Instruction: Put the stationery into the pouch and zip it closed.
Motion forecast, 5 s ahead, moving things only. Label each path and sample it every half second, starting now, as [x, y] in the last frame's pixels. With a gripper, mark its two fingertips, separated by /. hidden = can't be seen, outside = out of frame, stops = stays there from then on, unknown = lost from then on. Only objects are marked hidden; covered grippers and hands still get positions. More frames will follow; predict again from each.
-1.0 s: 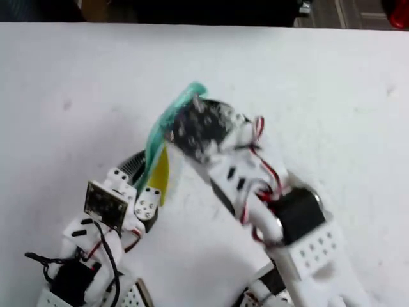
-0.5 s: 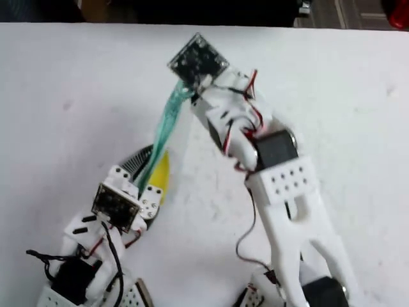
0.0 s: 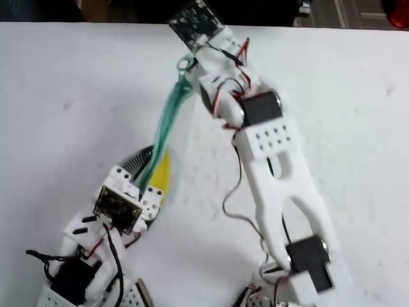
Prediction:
translucent pouch with teal trim: [169, 139] [172, 139] [175, 138] [178, 139] [181, 139] [183, 147] [166, 132] [181, 108] [209, 128] [207, 141] [208, 145]
left gripper: [160, 144]/[166, 146] [162, 146]/[168, 148] [163, 147]/[169, 150] [166, 149]/[171, 152] [168, 152]/[173, 155] [171, 152]/[176, 156] [145, 153]/[168, 162] [109, 144]/[149, 150] [100, 132]/[139, 128] [103, 130]/[141, 127] [92, 137]/[112, 137]
right gripper: [189, 72]/[196, 67] [220, 78]/[230, 74] [251, 85]/[265, 81] [224, 101]/[240, 96] [183, 120]/[199, 113] [181, 141]/[190, 136] [166, 108]/[172, 105] [198, 77]/[204, 75] [253, 94]/[259, 93] [252, 117]/[260, 116] [271, 120]/[283, 117]

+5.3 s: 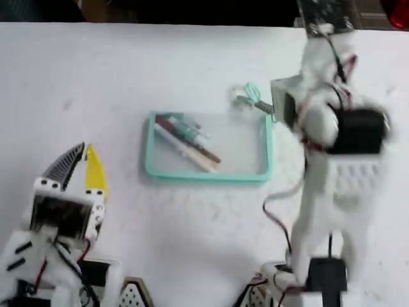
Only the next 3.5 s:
left gripper: [84, 143]/[89, 144] [74, 146]/[79, 146] [72, 159]/[76, 160] [108, 163]/[113, 163] [113, 186]/[118, 187] [116, 196]/[120, 196] stops
right gripper: [285, 119]/[300, 116] [309, 147]/[318, 146] [301, 168]/[309, 167] [273, 168]/[281, 168] [263, 198]/[270, 197] [259, 210]/[266, 209] stops

